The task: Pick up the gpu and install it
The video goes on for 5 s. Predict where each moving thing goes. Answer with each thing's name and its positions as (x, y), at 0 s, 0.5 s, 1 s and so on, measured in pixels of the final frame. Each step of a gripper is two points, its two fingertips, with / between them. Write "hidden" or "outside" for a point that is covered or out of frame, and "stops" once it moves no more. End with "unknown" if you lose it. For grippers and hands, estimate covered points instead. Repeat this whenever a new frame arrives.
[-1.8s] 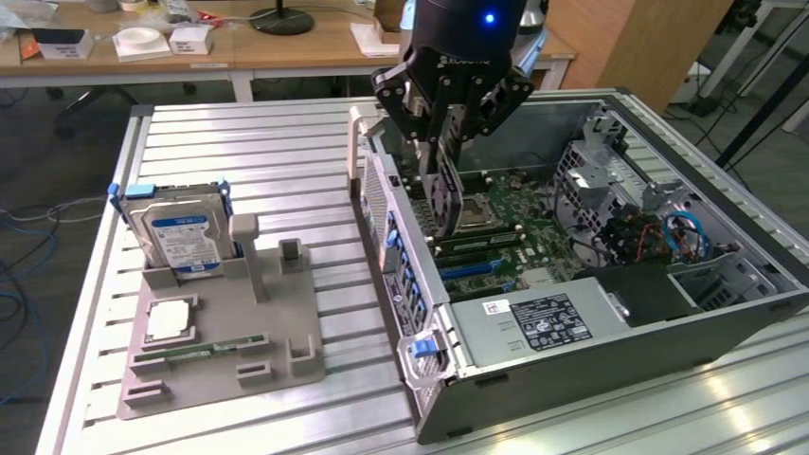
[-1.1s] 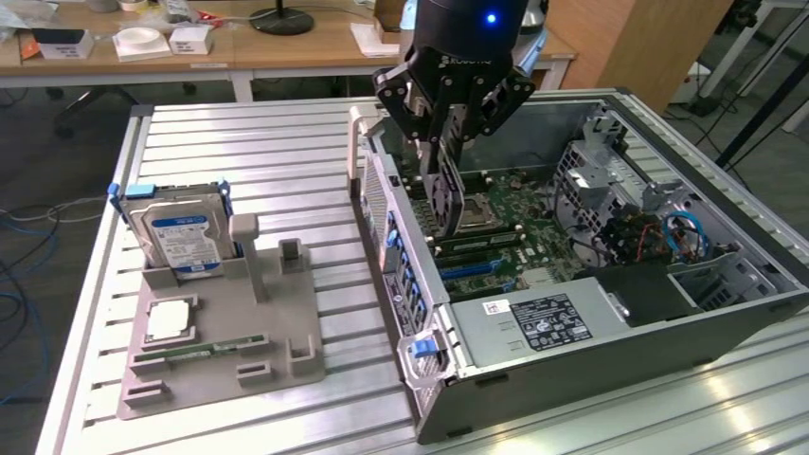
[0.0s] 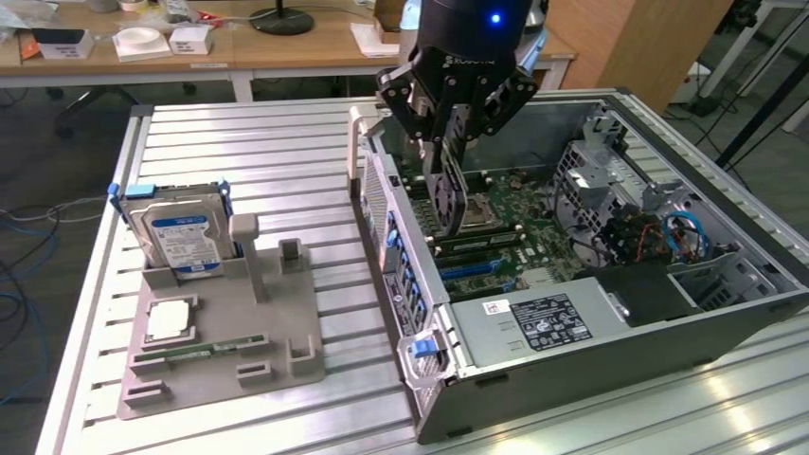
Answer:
graphics card: (442, 178) (445, 177) (447, 177) (449, 176) (452, 176) (454, 176) (456, 176) (458, 176) stops
gripper: (449, 167)/(433, 168) (451, 166)/(435, 167) (453, 166)/(437, 167) (456, 166)/(439, 167) (458, 166)/(441, 167) (460, 165)/(444, 166) (462, 165)/(445, 166) stops

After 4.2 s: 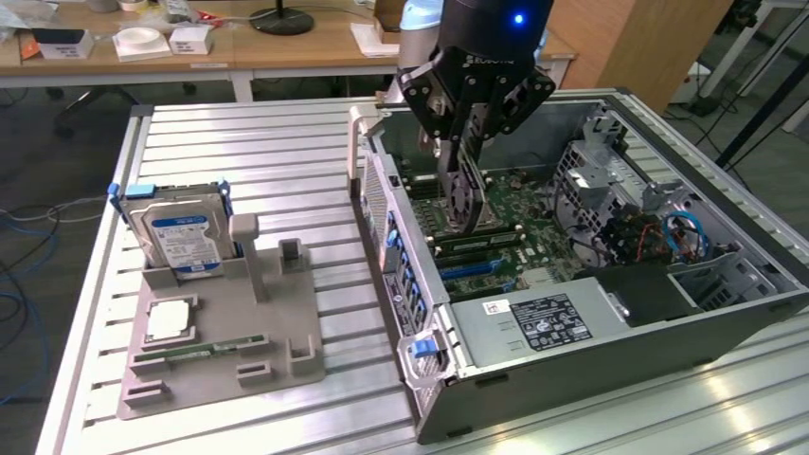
graphics card: (459, 174) (461, 174) (464, 174) (466, 174) (468, 173) (470, 173) (472, 173) (474, 172) stops
gripper: (465, 165)/(448, 166) (465, 165)/(449, 166) (468, 165)/(452, 166) (471, 164)/(455, 165) (474, 164)/(458, 165) (476, 164)/(460, 165) (478, 164)/(462, 165) stops

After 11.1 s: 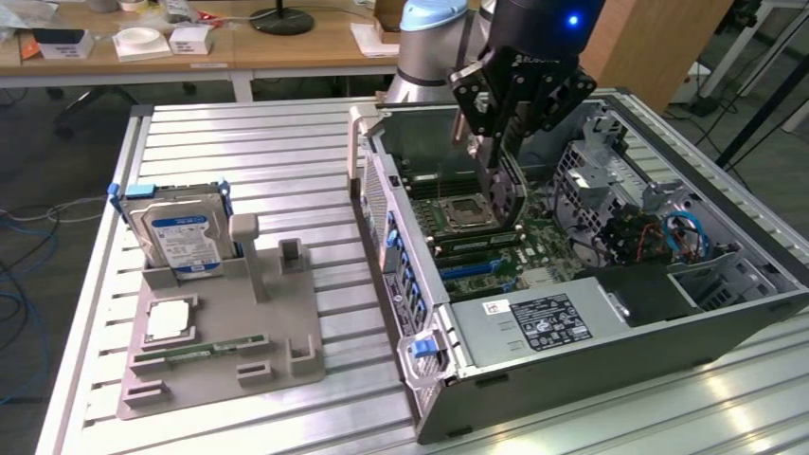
graphics card: (497, 171) (498, 171) (499, 171) (501, 171) (501, 171) (502, 171) (503, 170) (507, 170) (510, 167) (508, 161) (509, 157)

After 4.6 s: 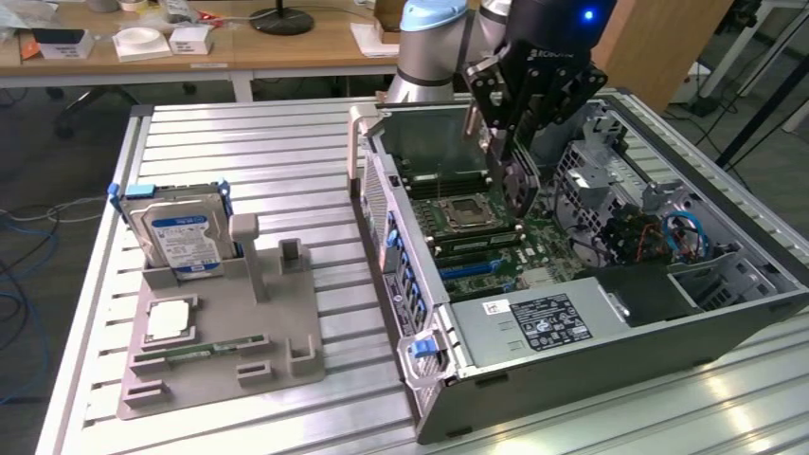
graphics card: (508, 159) (509, 157) (513, 155) (523, 153) (527, 151) (528, 148) (528, 145) (528, 142) stops
gripper: (515, 154)/(500, 155) (513, 150)/(499, 151) (520, 148)/(505, 149) (531, 147)/(517, 148) (536, 146)/(522, 147) (538, 144)/(524, 145) (538, 140)/(524, 141) (537, 138)/(523, 139) stops

